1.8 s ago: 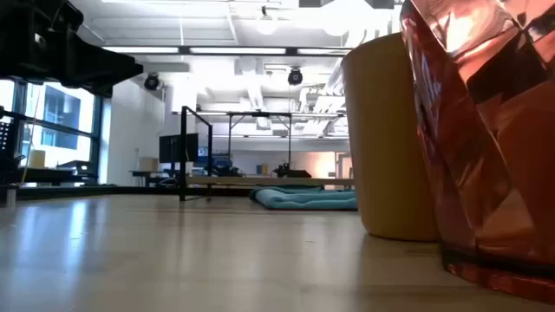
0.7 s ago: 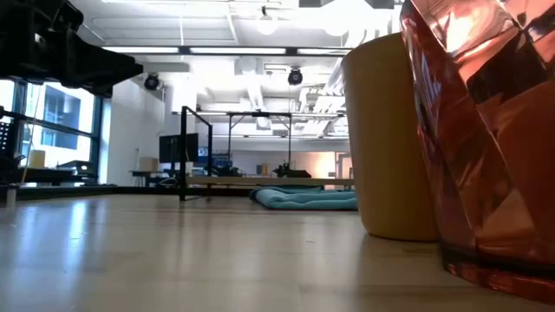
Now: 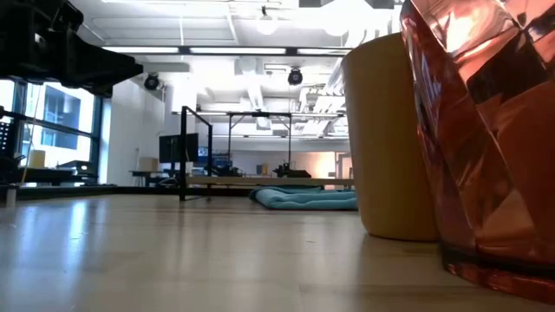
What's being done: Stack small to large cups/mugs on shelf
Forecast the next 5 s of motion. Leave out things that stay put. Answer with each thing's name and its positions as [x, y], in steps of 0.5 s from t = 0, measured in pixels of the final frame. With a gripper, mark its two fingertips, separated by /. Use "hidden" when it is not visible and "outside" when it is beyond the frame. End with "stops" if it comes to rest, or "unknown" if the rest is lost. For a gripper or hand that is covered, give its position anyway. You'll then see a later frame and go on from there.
robot's left gripper: [143, 70]/[136, 65] [143, 70]/[136, 65] [141, 61]/[132, 50] [134, 19]/outside [136, 24]/[127, 3] [125, 13]/outside [167, 2]/outside outside [285, 14]/outside [339, 30]/[352, 3] [359, 60]/[377, 39]
robot's right gripper: [433, 123]/[429, 124] [433, 123]/[429, 124] [433, 123]/[429, 124] [431, 116]/[427, 117] [428, 99]/[425, 105] [427, 96]/[426, 103] [420, 73]/[417, 78] [436, 13]/[432, 20] outside outside [434, 13]/[431, 19]

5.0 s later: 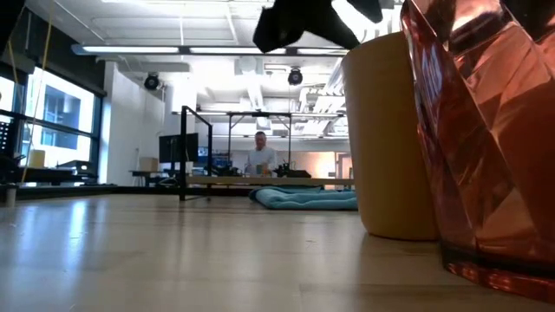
yellow cup: [402, 136] [402, 136] [402, 136] [389, 135] [362, 127] [308, 106] [286, 107] [264, 109] [244, 119] [241, 137] [244, 143]
robot's left gripper: [359, 60]/[377, 39] [350, 85]/[368, 69] [356, 95]/[374, 77] [349, 120]/[361, 110] [338, 114]/[338, 114] [299, 91]/[299, 91] [277, 83]/[277, 83] [258, 96]/[258, 96] [241, 102]/[241, 102] [242, 124]/[242, 124] [240, 129]/[240, 129]
robot's right gripper: [434, 13]/[431, 19] [434, 16]/[431, 22] [435, 17]/[432, 23] [436, 19]/[432, 25] [436, 22]/[433, 28] [439, 32]/[436, 38] [446, 35]/[443, 41] [441, 39]/[438, 45] [427, 41]/[425, 47] [411, 52]/[409, 57] [410, 52]/[409, 58]

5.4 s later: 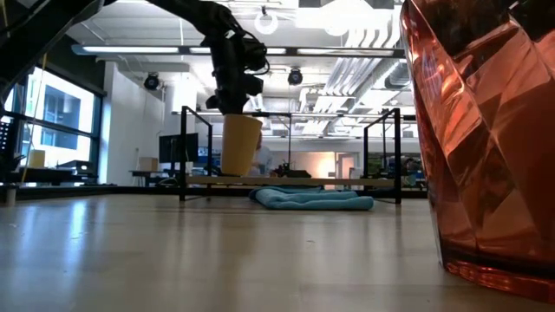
robot's left gripper: [237, 130]/[237, 130] [234, 134]/[234, 134] [231, 129]/[231, 129] [233, 136]/[234, 136] [230, 134]/[231, 134] [232, 133]/[232, 133] [231, 134]/[232, 134] [230, 132]/[233, 131] [232, 119]/[235, 118] [228, 96]/[231, 94] [246, 38]/[247, 33]
robot's right gripper: [410, 52]/[409, 58] [410, 52]/[409, 58] [410, 52]/[409, 58] [411, 52]/[409, 57] [409, 46]/[407, 51] [409, 46]/[407, 51] [409, 46]/[407, 51] [409, 46]/[407, 51] [409, 46]/[407, 51] [409, 45]/[408, 51] [431, 32]/[428, 40]

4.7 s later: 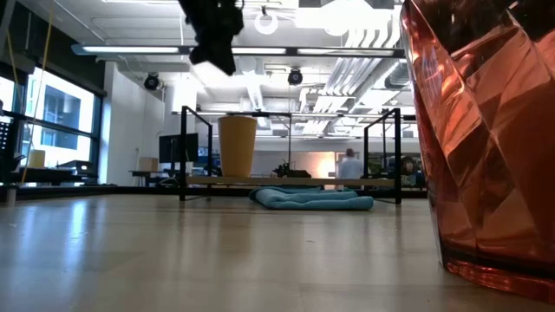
pink faceted translucent tumbler: [515, 134] [515, 134] [515, 134] [515, 134] [515, 134] [515, 134] [515, 134] [515, 134] [514, 102] [512, 120] [486, 154]
robot's left gripper: [232, 75]/[234, 72] [253, 18]/[254, 11] outside outside outside outside outside [424, 31]/[445, 6] [430, 60]/[451, 38] [425, 83]/[446, 64] [341, 104]/[359, 81]
robot's right gripper: [419, 35]/[416, 42] [432, 34]/[428, 42] [438, 33]/[434, 40] [436, 42]/[432, 50] [531, 17]/[522, 30] [508, 40]/[502, 51] [491, 54]/[484, 62] [490, 49]/[482, 57] [491, 47]/[484, 55] [491, 46]/[484, 54] [500, 44]/[491, 52]

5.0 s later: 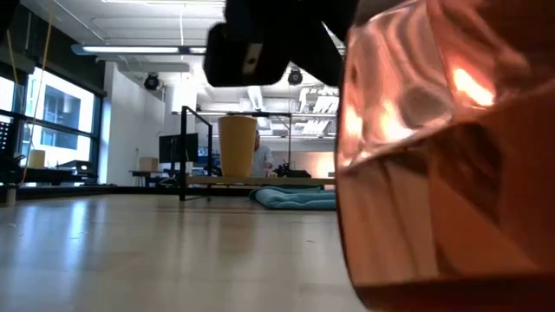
pink faceted translucent tumbler: [486, 154] [493, 151] [503, 149] [515, 152] [530, 156] [539, 157] [529, 148] [456, 122] [312, 81] [292, 46] [284, 66]
robot's left gripper: [341, 104]/[359, 81] [360, 49]/[386, 7] outside [377, 54]/outside [419, 109]/[486, 44] [476, 126]/outside outside [514, 72]/[516, 69] [303, 39]/[303, 39] [279, 10]/[279, 10] [275, 45]/[275, 45]
robot's right gripper: [500, 44]/[491, 52] [504, 42]/[496, 51] [510, 40]/[501, 49] [511, 40]/[501, 49] [510, 39]/[500, 48] [510, 39]/[500, 48] [510, 41]/[500, 49] [510, 41]/[500, 49] [509, 33]/[499, 42] [508, 29]/[498, 38] [477, 26]/[470, 35]

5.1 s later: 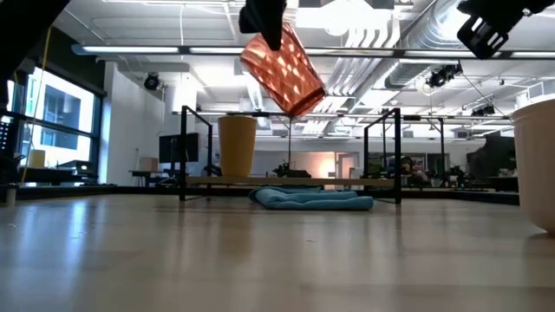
pink faceted translucent tumbler: [283, 70] [279, 88] [279, 90] [260, 101] [241, 112] [222, 126] [209, 140] [212, 143] [212, 146] [212, 151] [214, 154]
robot's left gripper: [276, 52]/[276, 52] [270, 77]/[270, 77] [268, 81]/[268, 81] [268, 75]/[268, 75] [231, 87]/[231, 87] [192, 102]/[192, 102] [182, 120]/[182, 120] [184, 119]/[184, 119] [187, 119]/[182, 115] [184, 113]/[178, 107] [194, 116]/[185, 107]
robot's right gripper: [466, 23]/[459, 31] [426, 30]/[423, 37] [401, 42]/[399, 49] [389, 25]/[387, 32] [389, 13]/[387, 20] [390, 10]/[388, 18] [392, 8]/[390, 15] [393, 7]/[390, 15] [393, 7]/[391, 14] [394, 6]/[391, 13] [396, 11]/[393, 18]

